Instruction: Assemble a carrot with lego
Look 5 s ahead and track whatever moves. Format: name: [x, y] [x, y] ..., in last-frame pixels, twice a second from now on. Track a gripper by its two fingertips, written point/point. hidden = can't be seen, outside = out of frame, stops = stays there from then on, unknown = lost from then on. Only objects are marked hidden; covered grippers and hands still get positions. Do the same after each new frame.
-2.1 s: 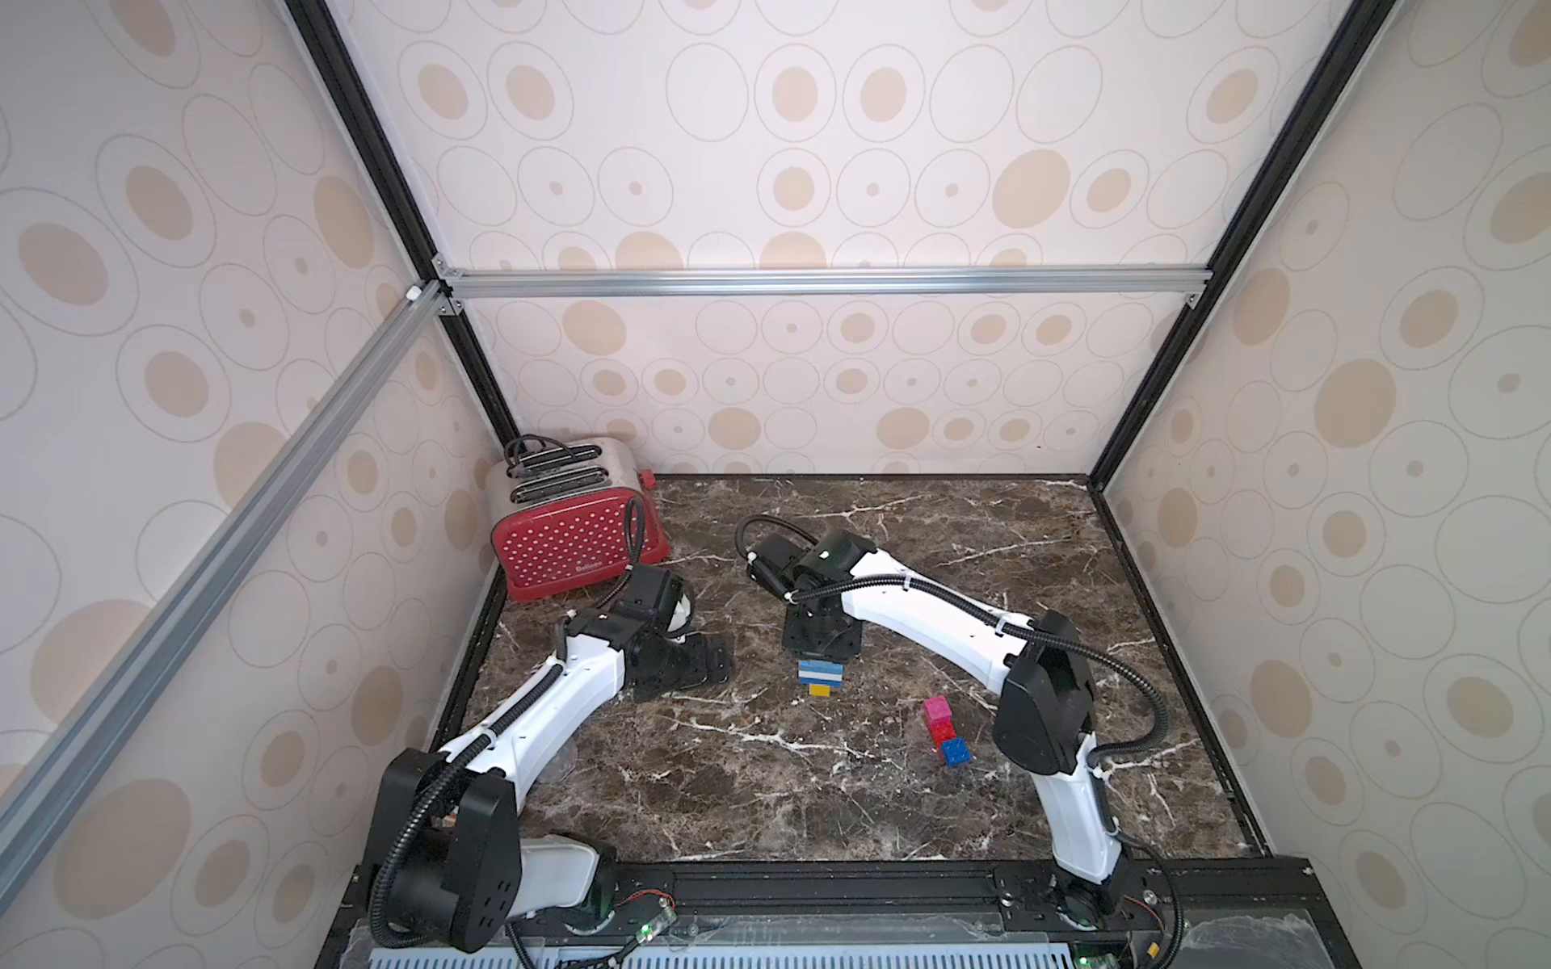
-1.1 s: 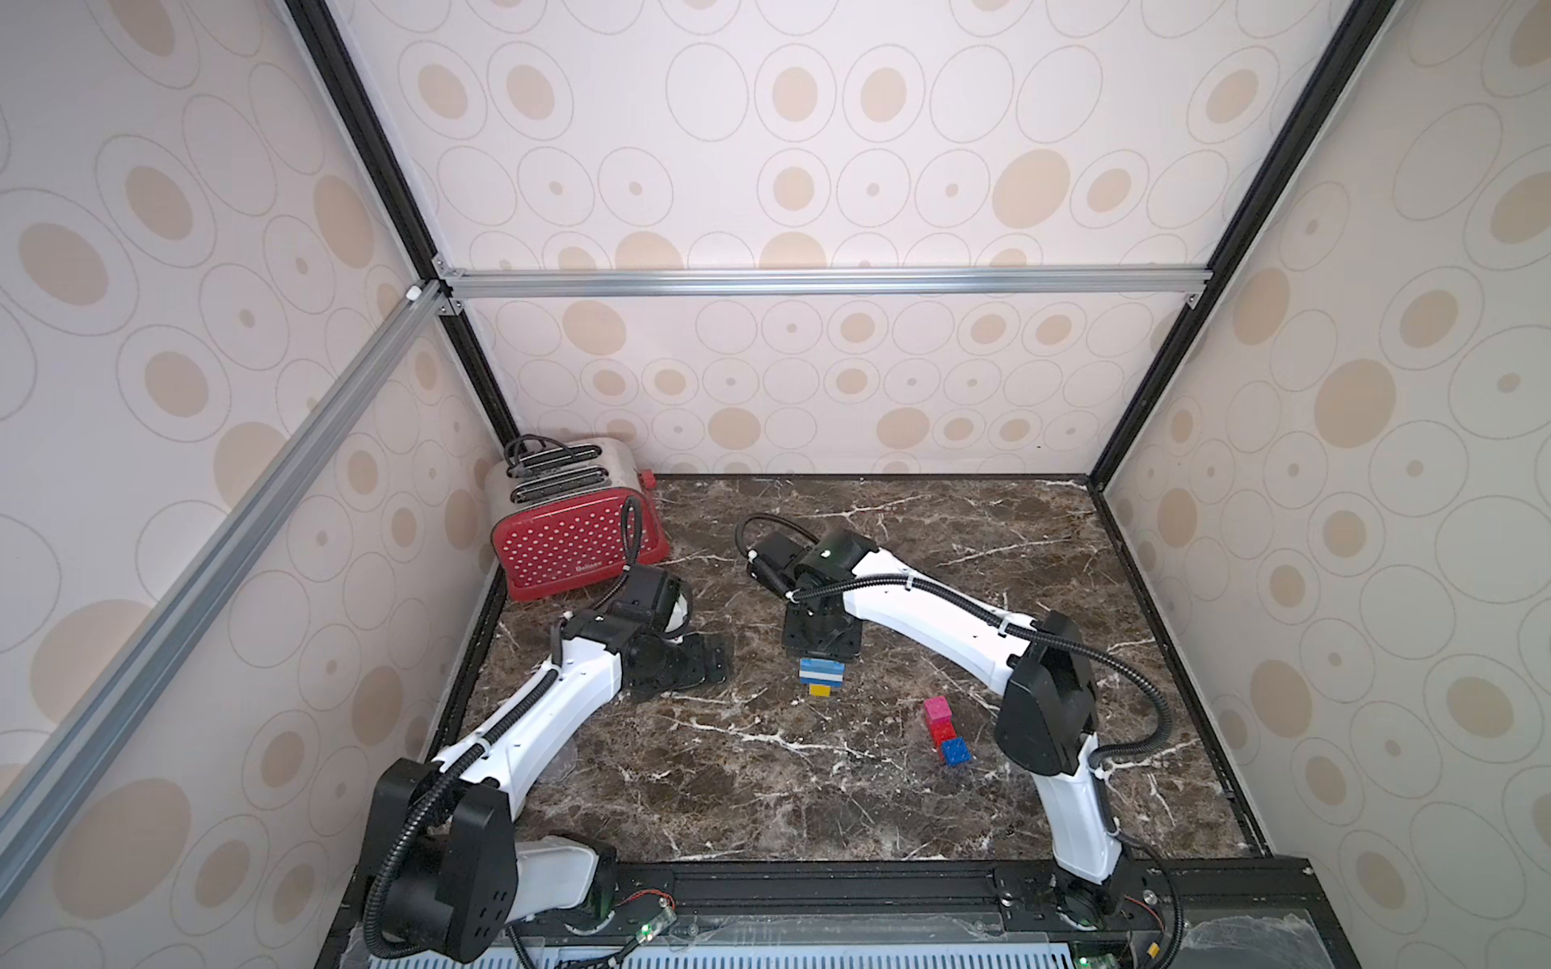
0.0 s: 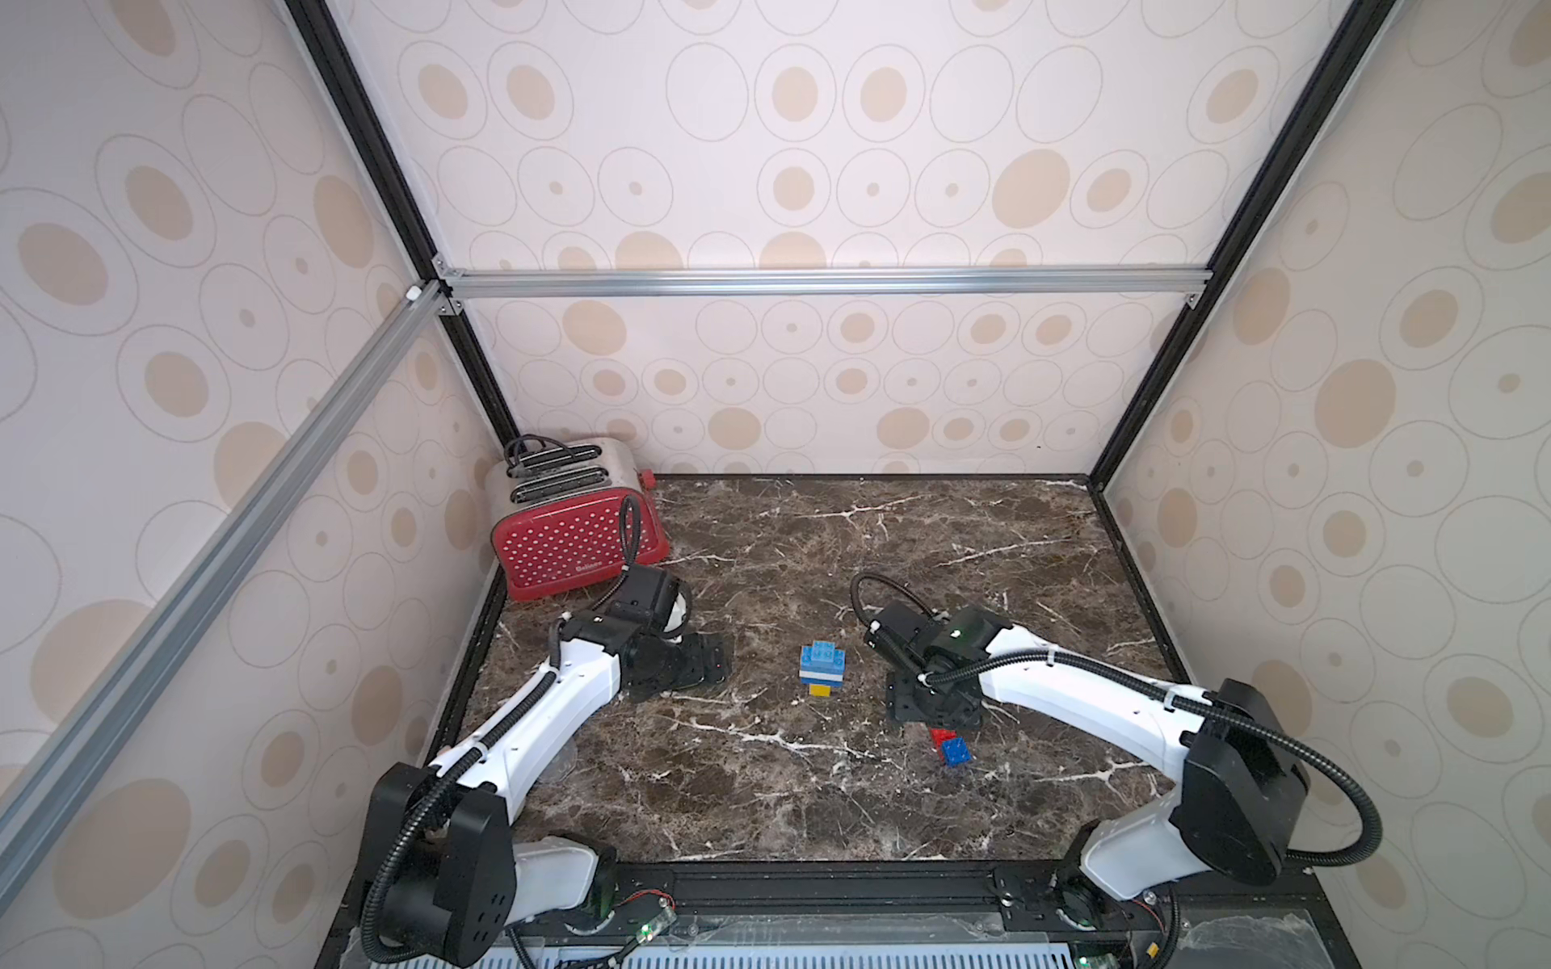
red lego piece with pink and blue bricks: [945, 729] [945, 729] [945, 732] [941, 727] [938, 725] [923, 693] [871, 646] [838, 622] [837, 621] [831, 622] [825, 628]
robot's right gripper: [900, 710]/[952, 714] [916, 727]/[966, 734] [910, 729]/[951, 737] [914, 717]/[942, 722] [921, 722]/[941, 726] [907, 699]/[926, 700] [850, 637]/[867, 628] [821, 619]/[834, 605] [823, 625]/[831, 609] [816, 623]/[821, 605] [811, 637]/[815, 619]

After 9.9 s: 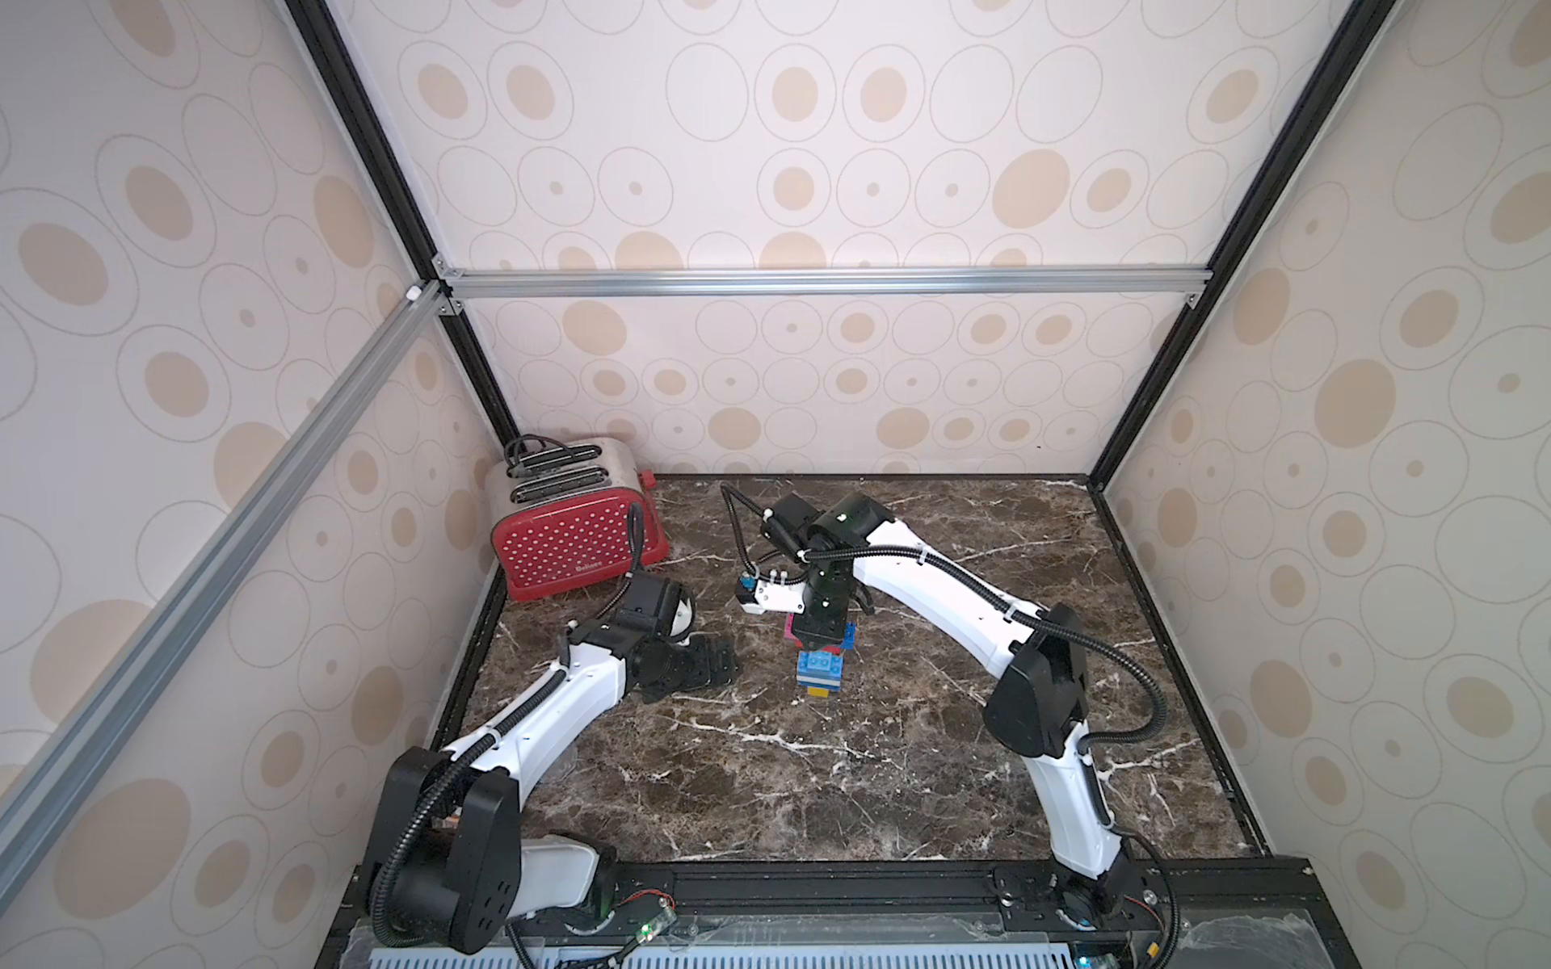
robot's right gripper: [807, 644]/[810, 625] [810, 649]/[813, 631] [814, 654]/[818, 636] [811, 649]/[815, 631] [810, 650]/[814, 633] [810, 653]/[814, 636] [809, 656]/[813, 638] [809, 656]/[814, 639] [810, 657]/[815, 637] [808, 663]/[816, 633] [826, 655]/[841, 612]

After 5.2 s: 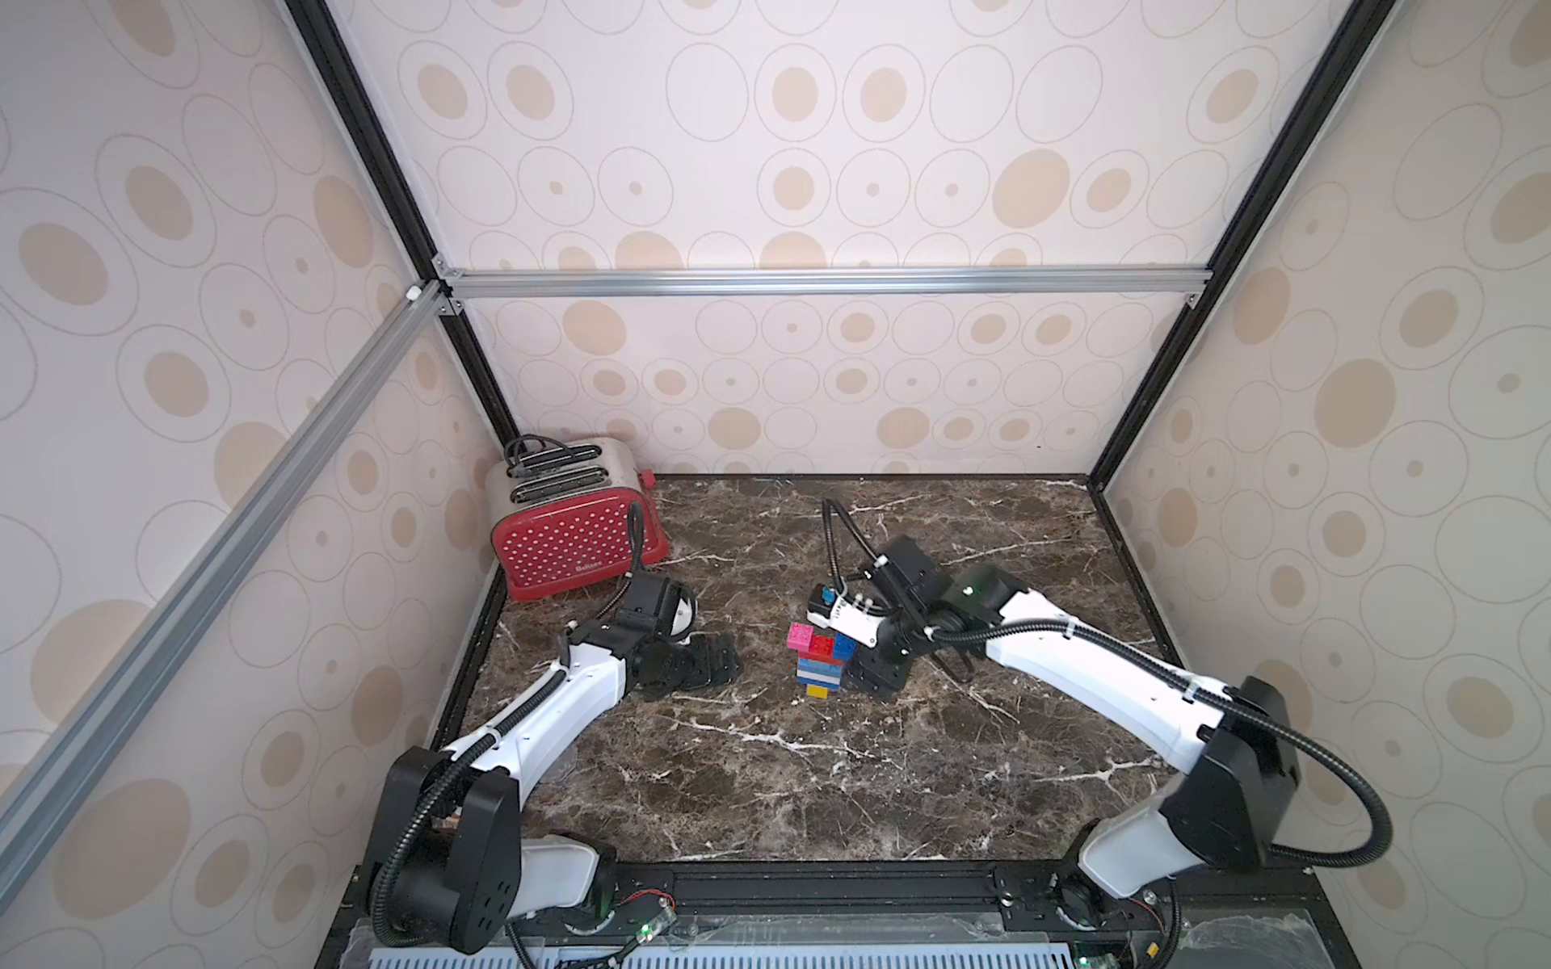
blue, white and yellow lego stack: [819, 671] [819, 671] [819, 671] [819, 671] [819, 671] [819, 670] [819, 669] [821, 682] [815, 700] [815, 716] [821, 731]
robot's right gripper: [844, 683]/[863, 638] [848, 729]/[872, 683] [825, 708]/[850, 663] [818, 692]/[841, 652] [818, 681]/[835, 652] [815, 672]/[825, 654] [817, 669]/[825, 654] [822, 676]/[830, 664] [815, 690]/[821, 683] [817, 700]/[822, 698] [821, 716]/[827, 716]

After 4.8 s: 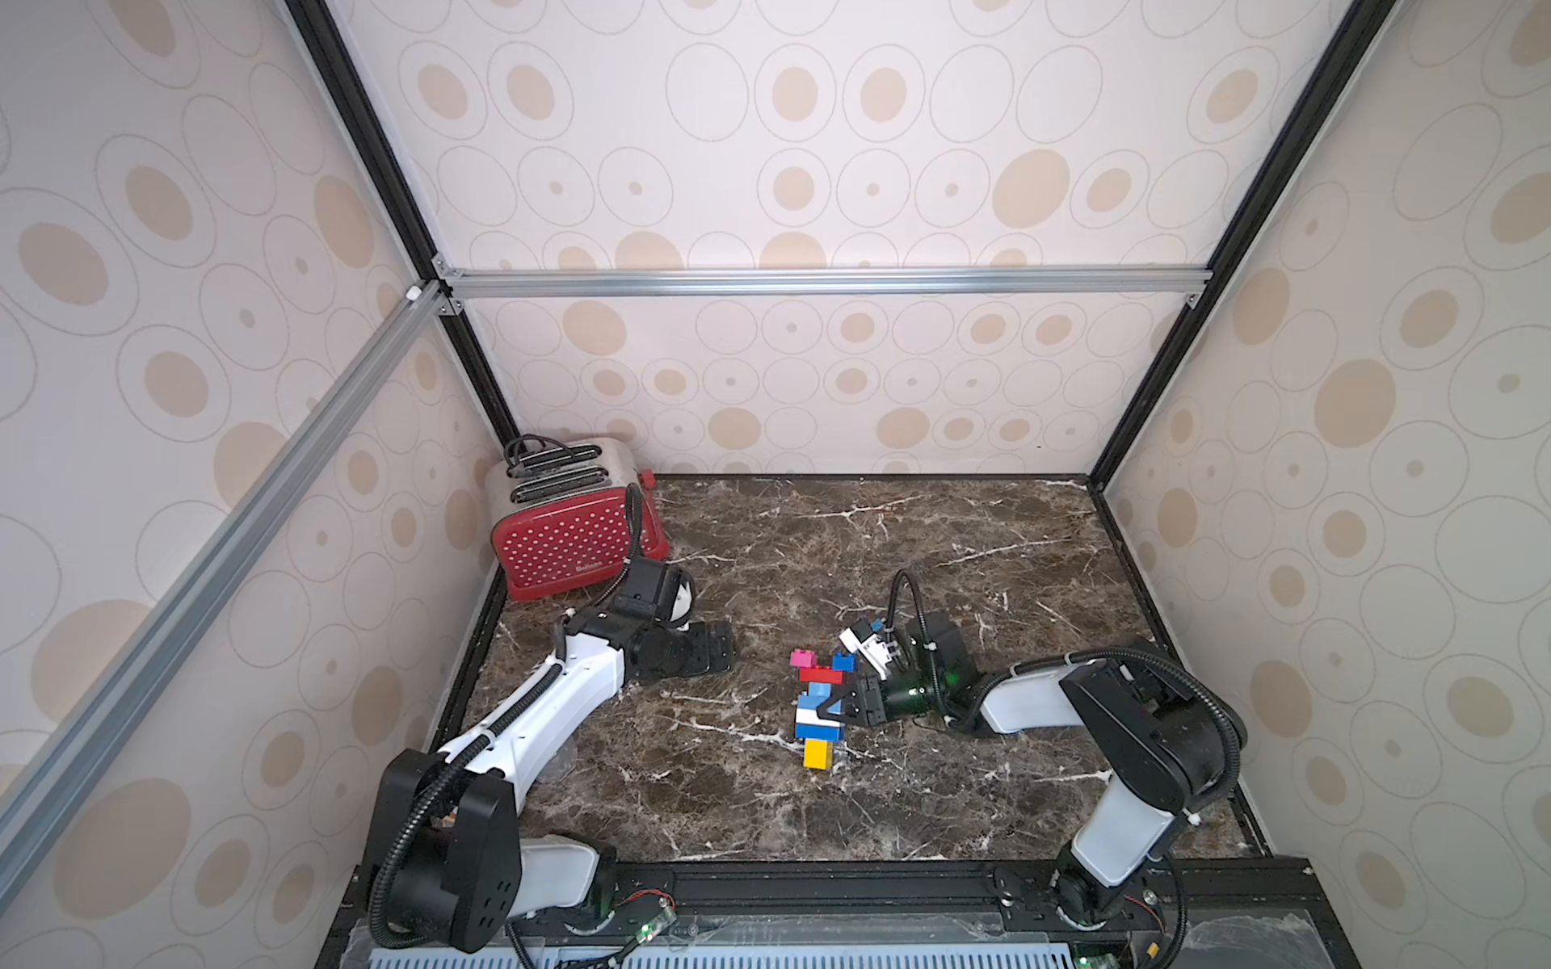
red lego piece with pink and blue bricks: [822, 666] [824, 678] [822, 683] [822, 683] [829, 686] [838, 691] stops
robot's left gripper: [681, 664]/[737, 654] [680, 663]/[737, 653] [680, 663]/[737, 653] [680, 663]/[736, 653] [679, 662]/[736, 652] [675, 661]/[733, 651] [622, 634]/[686, 630] [571, 617]/[635, 609] [571, 617]/[632, 611] [571, 610]/[632, 603] [565, 604]/[626, 597]
robot's right gripper: [819, 713]/[825, 712] [824, 724]/[829, 725] [821, 727]/[827, 731] [821, 727]/[827, 731] [825, 726]/[838, 731] [841, 721]/[877, 725] [891, 651]/[938, 648] [946, 605]/[997, 598] [959, 622]/[1012, 613] [963, 613]/[1017, 605] [975, 606]/[1031, 603]

